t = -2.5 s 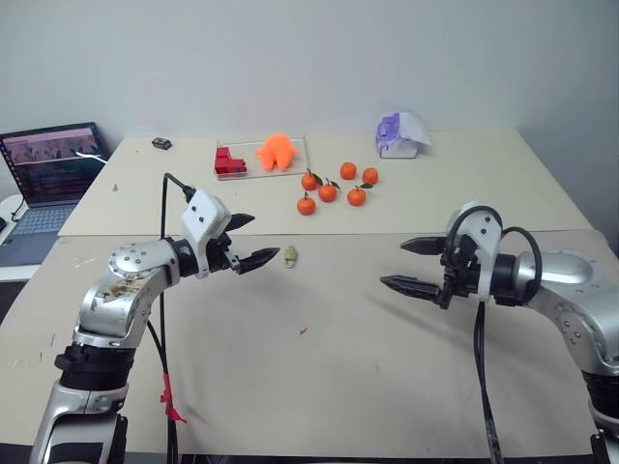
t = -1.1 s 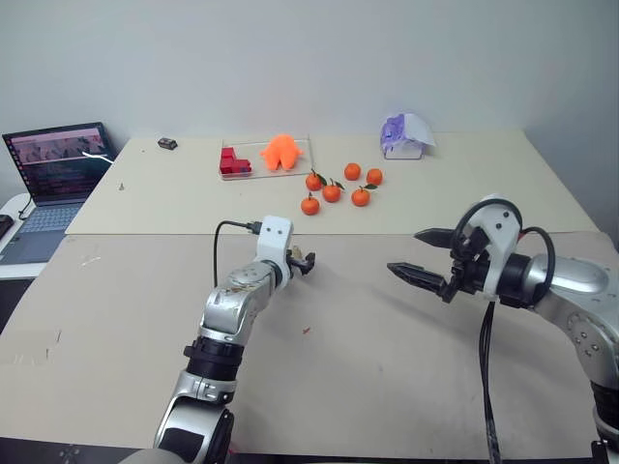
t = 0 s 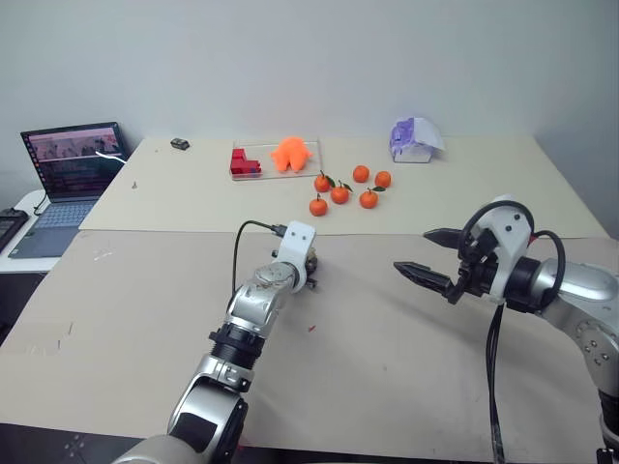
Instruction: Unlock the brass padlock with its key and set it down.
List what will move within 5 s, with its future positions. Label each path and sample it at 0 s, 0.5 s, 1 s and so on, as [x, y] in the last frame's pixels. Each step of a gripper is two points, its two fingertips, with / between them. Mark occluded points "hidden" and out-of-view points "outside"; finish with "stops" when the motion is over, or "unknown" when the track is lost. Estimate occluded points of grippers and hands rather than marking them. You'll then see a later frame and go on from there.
brass padlock: [309, 255] [303, 255] [296, 254] [305, 261] [320, 271] [330, 281] [332, 282] [338, 284] [339, 283] [341, 285] [344, 281]
small key with ring: hidden hidden hidden hidden [340, 277] [345, 284] [348, 285] [353, 287] [354, 285] [357, 286] [360, 283]
left gripper: [303, 252]/[314, 255] [298, 252]/[307, 255] [291, 252]/[299, 255] [303, 259]/[308, 265] [323, 270]/[322, 279] [336, 278]/[333, 290] [339, 279]/[335, 291] [345, 282]/[340, 293] [346, 280]/[341, 292] [348, 282]/[343, 295] [351, 278]/[346, 291]
right gripper: [423, 235]/[393, 264] [424, 235]/[394, 264] [425, 234]/[395, 263] [411, 234]/[385, 269] [385, 235]/[365, 278] [360, 242]/[349, 288] [357, 252]/[350, 291] [354, 266]/[353, 289] [356, 276]/[355, 284] [356, 276]/[354, 284] [374, 276]/[371, 281]

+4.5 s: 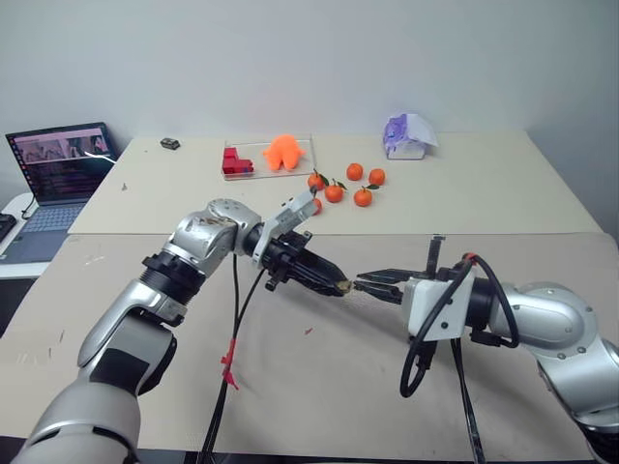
brass padlock: [341, 285] [344, 281] [345, 281] [346, 279] [346, 277] [346, 275] [344, 276] [341, 277] [338, 277] [348, 277] [358, 277]
small key with ring: [357, 286] [360, 283] [362, 283] [362, 282] [362, 279] [363, 277] [360, 278] [356, 279] [353, 279] [363, 280] [373, 280]
left gripper: [348, 282]/[343, 295] [351, 278]/[346, 291] [352, 278]/[348, 291] [352, 276]/[348, 289] [353, 273]/[349, 286] [353, 271]/[349, 283] [350, 272]/[346, 284] [347, 273]/[343, 286] [343, 274]/[340, 286] [354, 274]/[350, 287] [364, 274]/[360, 287]
right gripper: [356, 276]/[354, 284] [374, 276]/[371, 281] [371, 266]/[366, 288] [367, 269]/[363, 286] [365, 272]/[361, 282] [362, 274]/[360, 278] [367, 269]/[364, 282] [374, 264]/[372, 287] [374, 252]/[371, 284] [366, 255]/[363, 288] [357, 258]/[355, 291]

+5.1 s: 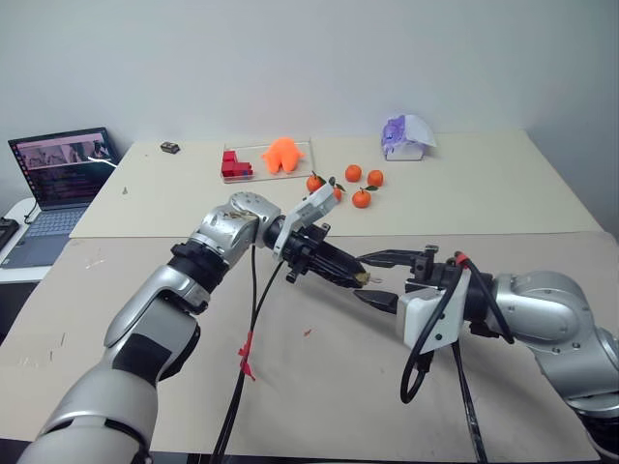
brass padlock: [360, 277] [359, 277] [359, 277] [358, 275] [355, 274] [354, 274] [354, 274] [349, 270] [353, 260] [363, 248] [368, 240]
small key with ring: [375, 280] hidden hidden [374, 277] [370, 276] [369, 276] [369, 276] [368, 273] [373, 265] [383, 254] [388, 247]
left gripper: [367, 274]/[362, 287] [366, 274]/[361, 286] [365, 273]/[361, 286] [364, 270]/[360, 284] [361, 269]/[357, 283] [360, 269]/[357, 282] [360, 269]/[357, 282] [363, 262]/[356, 287] [361, 248]/[354, 274] [355, 233]/[351, 246] [355, 229]/[354, 234]
right gripper: [355, 258]/[353, 292] [353, 274]/[352, 286] [353, 271]/[352, 286] [354, 261]/[352, 287] [356, 262]/[354, 285] [355, 265]/[355, 283] [354, 268]/[356, 282] [352, 263]/[353, 277] [358, 253]/[356, 266] [369, 242]/[365, 255] [374, 235]/[369, 246]

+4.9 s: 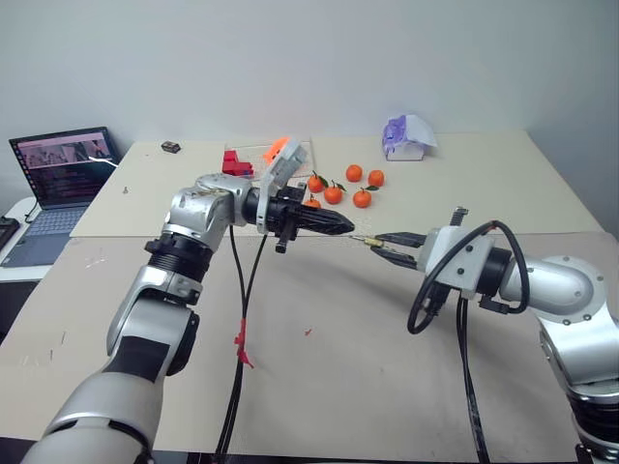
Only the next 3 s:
brass padlock: [368, 241] [365, 235] [361, 235] [370, 255] [353, 277] [335, 300] [330, 308]
small key with ring: [389, 248] [385, 242] [381, 242] [391, 262] hidden hidden [346, 312]
left gripper: [354, 225]/[353, 230] [357, 244]/[357, 248] [351, 242]/[350, 246] [330, 242]/[327, 260] [317, 246]/[311, 275] [303, 251]/[295, 290] [299, 253]/[289, 297]
right gripper: [374, 236]/[370, 247] [370, 230]/[366, 242] [367, 230]/[362, 243] [376, 251]/[372, 262] [357, 273]/[357, 284] [338, 296]/[341, 306] [331, 299]/[338, 318]

